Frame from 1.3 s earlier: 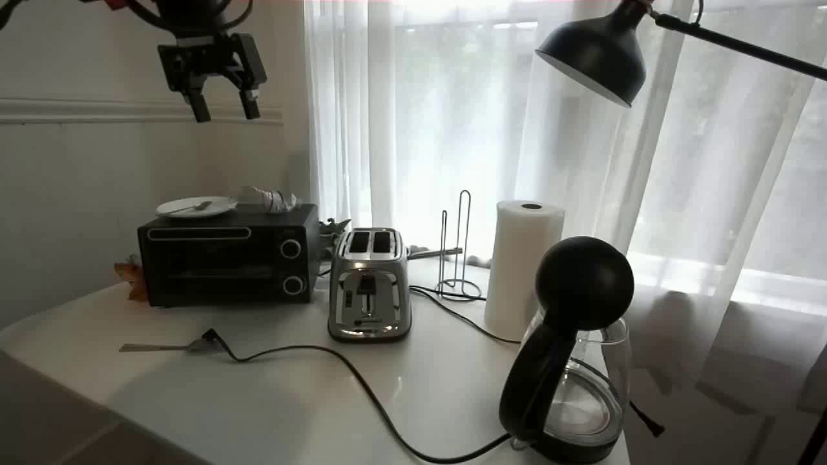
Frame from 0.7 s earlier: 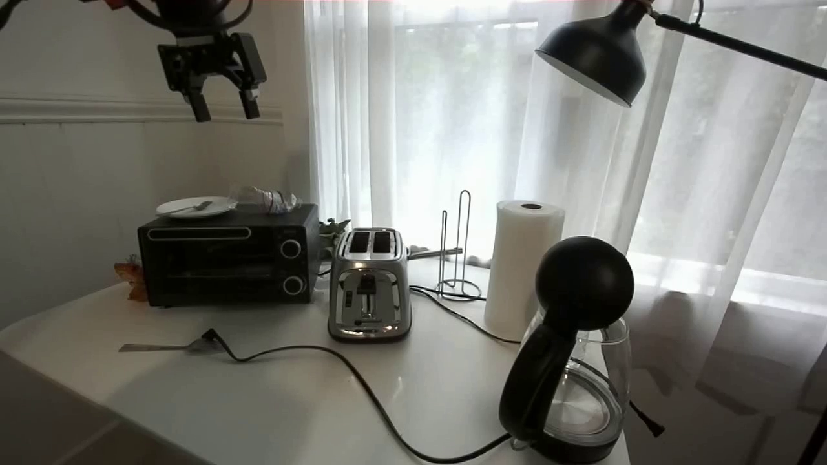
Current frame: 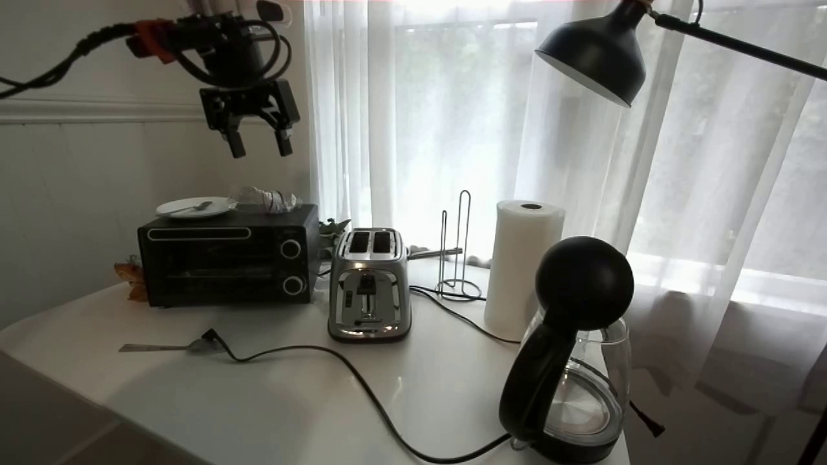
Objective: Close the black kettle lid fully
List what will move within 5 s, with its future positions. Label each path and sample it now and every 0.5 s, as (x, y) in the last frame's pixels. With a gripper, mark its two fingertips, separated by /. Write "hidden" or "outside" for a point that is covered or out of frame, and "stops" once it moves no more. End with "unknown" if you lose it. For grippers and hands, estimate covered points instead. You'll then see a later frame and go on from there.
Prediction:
gripper: (287, 155)/(245, 157) (345, 195)/(310, 195) (429, 210)/(400, 205) (498, 220)/(473, 215) (524, 229)/(497, 226) (525, 233)/(498, 230) (561, 251)/(521, 243) (621, 260)/(565, 251) (618, 263)/(558, 252) (624, 244)/(563, 233) (621, 254)/(556, 246)

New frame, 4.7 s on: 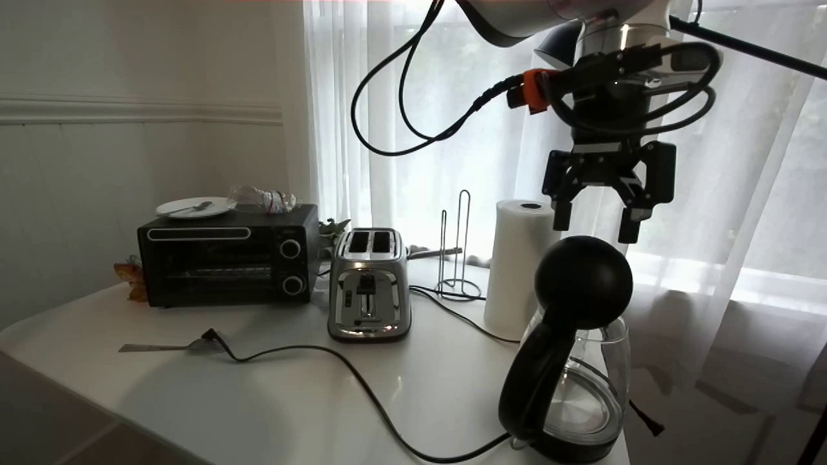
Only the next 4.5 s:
black kettle lid: (584, 283) (584, 283) (584, 283) (587, 290) (591, 300) (583, 314) stops
gripper: (628, 243)/(566, 233) (616, 259)/(551, 253) (592, 277)/(532, 265) (589, 292)/(539, 268) (600, 295)/(554, 268) (594, 314)/(557, 285) (592, 325)/(559, 295) (608, 283)/(573, 257) (620, 241)/(566, 226) (546, 202)/(486, 190)

